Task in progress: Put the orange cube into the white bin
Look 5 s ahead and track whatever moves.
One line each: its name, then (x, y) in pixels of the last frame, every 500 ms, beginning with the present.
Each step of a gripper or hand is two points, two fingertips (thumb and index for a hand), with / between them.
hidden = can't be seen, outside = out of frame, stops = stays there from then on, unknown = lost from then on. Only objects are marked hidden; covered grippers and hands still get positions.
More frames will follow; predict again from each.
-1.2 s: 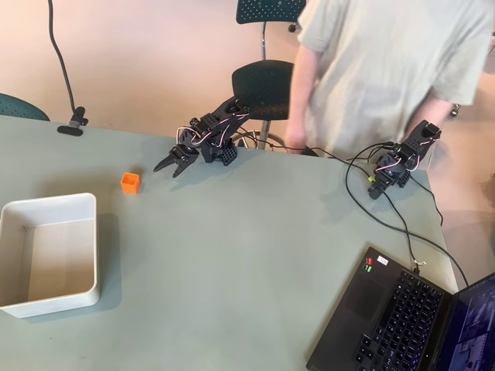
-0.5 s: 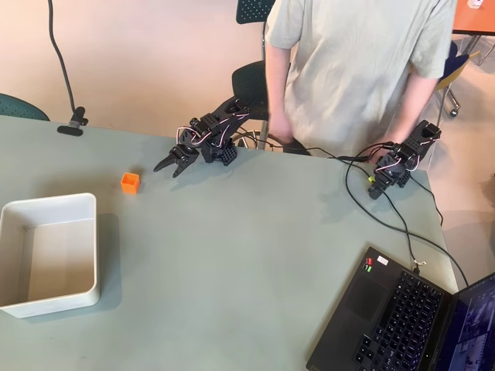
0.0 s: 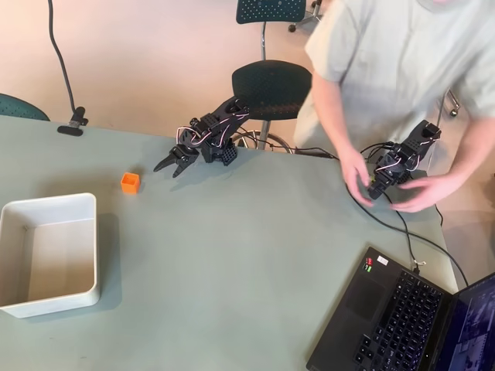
black teleoperation controller arm: (404, 159) (405, 157) (407, 150) (401, 151) (393, 156) (384, 163) (377, 165) (373, 170) (371, 174) stops
black robot gripper: (154, 171)/(172, 177) (151, 165)/(168, 175) (142, 123)/(148, 148) (121, 126)/(141, 150) (104, 143)/(140, 161) (113, 158)/(150, 168) (112, 163)/(147, 172) (109, 169)/(144, 177) (110, 175)/(145, 182) (112, 180)/(148, 186) (112, 182)/(148, 187)
hand on the left: (367, 185)/(371, 205) (381, 171)/(392, 185) (397, 158)/(405, 168) (381, 158)/(394, 170) (359, 164)/(378, 180) (347, 179)/(364, 194) (338, 183)/(356, 198) (332, 190)/(350, 204) (331, 196)/(347, 211) (330, 199)/(345, 215) (328, 200)/(344, 217)
hand on the right: (399, 185)/(391, 206) (385, 183)/(365, 194) (383, 173)/(365, 179) (386, 170)/(369, 181) (387, 173)/(372, 188) (379, 182)/(364, 198) (370, 187)/(355, 201) (365, 192)/(350, 206) (362, 196)/(348, 212) (361, 199)/(348, 216) (359, 199)/(346, 217)

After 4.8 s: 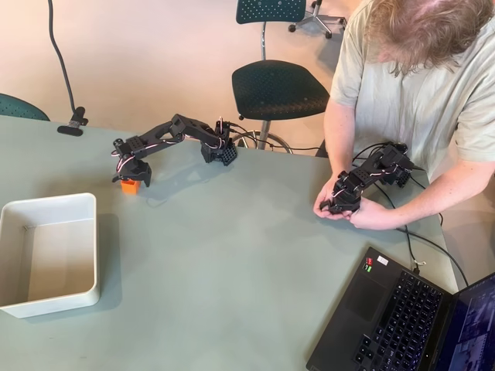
orange cube: (131, 184) (131, 184) (133, 184) (135, 185) (134, 185) (126, 182) (104, 170) (83, 169) (73, 191) (74, 209) (78, 222)
black teleoperation controller arm: (370, 176) (370, 176) (370, 176) (370, 175) (369, 175) (369, 172) (369, 166) (373, 173) (376, 188) stops
black robot gripper: (112, 182)/(148, 187) (113, 182)/(148, 187) (118, 183)/(148, 187) (125, 185)/(146, 187) (124, 185)/(145, 187) (116, 181)/(135, 185) (93, 168)/(112, 176) (69, 164)/(90, 177) (59, 185)/(79, 200) (57, 194)/(75, 214) (54, 183)/(71, 214)
hand on the left: (329, 200)/(344, 216) (328, 200)/(344, 217) (330, 202)/(346, 221) (331, 204)/(346, 225) (332, 203)/(346, 225) (330, 198)/(344, 219) (329, 186)/(344, 205) (337, 190)/(355, 207) (342, 212)/(360, 232) (342, 215)/(357, 238) (345, 211)/(354, 232)
hand on the right: (360, 199)/(347, 216) (359, 199)/(345, 217) (358, 200)/(344, 217) (356, 199)/(341, 216) (356, 199)/(340, 216) (355, 196)/(339, 211) (353, 191)/(336, 206) (355, 202)/(336, 217) (359, 227)/(338, 242) (357, 235)/(334, 249) (355, 232)/(332, 244)

